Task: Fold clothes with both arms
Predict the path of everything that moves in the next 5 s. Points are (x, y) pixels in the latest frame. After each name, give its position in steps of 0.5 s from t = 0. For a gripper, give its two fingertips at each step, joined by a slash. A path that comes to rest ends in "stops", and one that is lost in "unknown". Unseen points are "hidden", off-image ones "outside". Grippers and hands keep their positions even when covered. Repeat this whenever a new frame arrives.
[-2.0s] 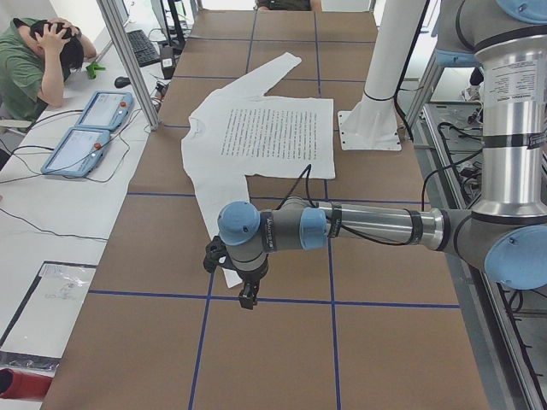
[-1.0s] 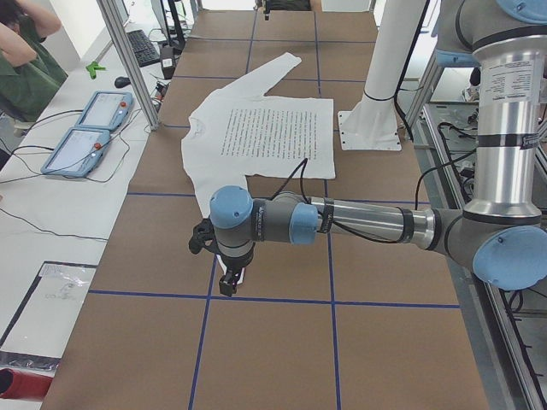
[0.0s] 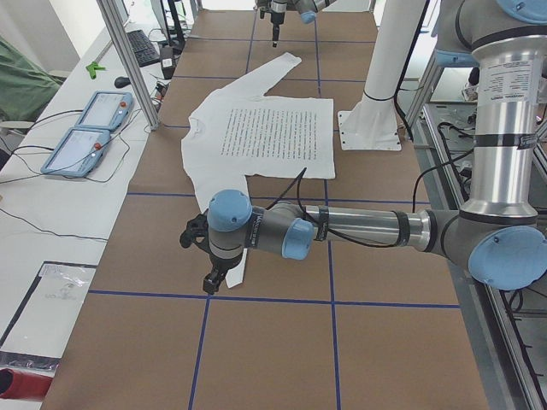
robot's right gripper: (275, 47)/(274, 41) (285, 54)/(284, 47) (290, 57)/(289, 49) (289, 57)/(288, 51) (290, 58)/(289, 54) (290, 56)/(290, 56) (287, 54)/(287, 54) (268, 60)/(268, 60) (245, 64)/(246, 64) (242, 84)/(242, 84) (245, 120)/(245, 120)

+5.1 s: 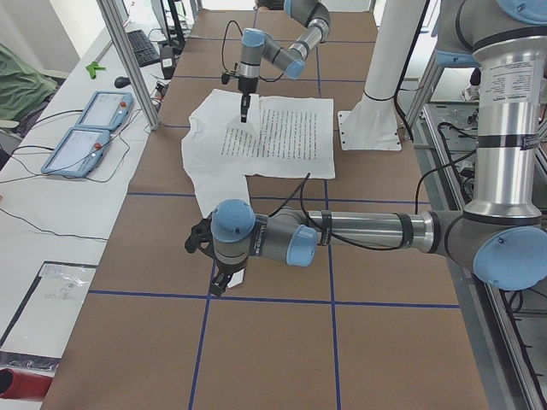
robot's left gripper: (222, 288)/(239, 261) (220, 290)/(237, 263) (218, 289)/(235, 262) (216, 290)/(233, 263) (213, 292)/(223, 262) (225, 285)/(229, 258) (236, 282)/(235, 257) (237, 289)/(235, 264) (239, 286)/(237, 262) (240, 287)/(238, 264) (240, 284)/(238, 268)
robot's right gripper: (243, 122)/(243, 122) (234, 133)/(234, 133) (239, 140)/(239, 138) (240, 142)/(241, 134) (236, 121)/(238, 110) (242, 88)/(243, 76) (251, 61)/(250, 51) stops

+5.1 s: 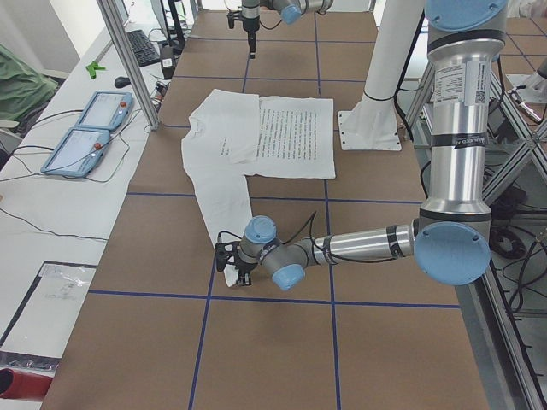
robot's left gripper: (239, 283)/(238, 268) (236, 266)/(236, 262) (235, 256)/(235, 255) (238, 271)/(237, 259) (238, 284)/(235, 259) (235, 289)/(232, 265) (235, 288)/(232, 266) (236, 290)/(232, 267) (238, 289)/(235, 266) (239, 285)/(237, 266) (237, 275)/(236, 265)

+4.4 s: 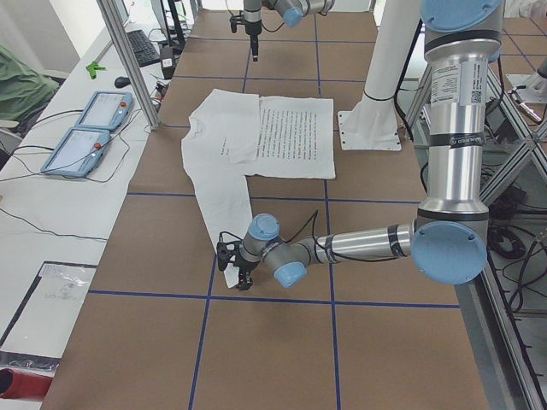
white long-sleeve shirt with printed text: (250, 152) (250, 152) (250, 151) (250, 151) (250, 151) (250, 150) (252, 147) (254, 141) (257, 134) stops
robot's left gripper: (239, 286)/(237, 266) (238, 277)/(236, 266) (237, 272)/(236, 262) (237, 273)/(236, 264) (237, 273)/(237, 267) (239, 258)/(239, 258) (241, 210)/(240, 209) (242, 139)/(242, 139) (239, 85)/(238, 85) (246, 75)/(246, 74) (252, 75)/(252, 75)
robot's right gripper: (256, 61)/(255, 51) (256, 61)/(255, 51) (256, 61)/(255, 51) (256, 62)/(255, 51) (256, 62)/(255, 51) (256, 62)/(255, 51) (256, 60)/(255, 50) (257, 52)/(256, 43) (259, 44)/(257, 34) stops

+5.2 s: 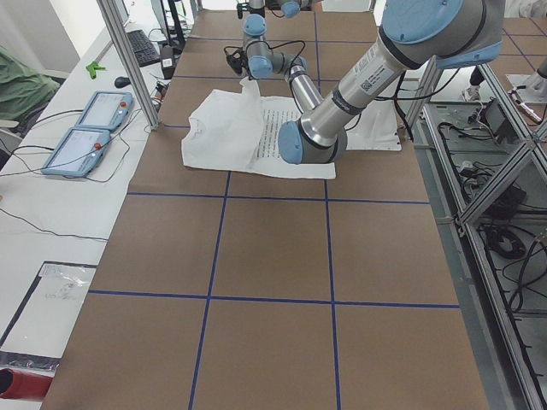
robot's left gripper: (251, 79)/(251, 79) (256, 84)/(256, 84) (265, 90)/(263, 86) (269, 95)/(260, 80) (268, 105)/(261, 88) (277, 128)/(274, 109) (285, 144)/(284, 126) stops
robot's right gripper: (260, 44)/(259, 35) (260, 45)/(258, 35) (259, 45)/(258, 35) (258, 44)/(257, 34) (261, 47)/(260, 38) (280, 68)/(281, 58) (304, 88)/(305, 78) (323, 97)/(324, 87) (328, 101)/(329, 91) (331, 103)/(331, 94) (332, 104)/(332, 97)

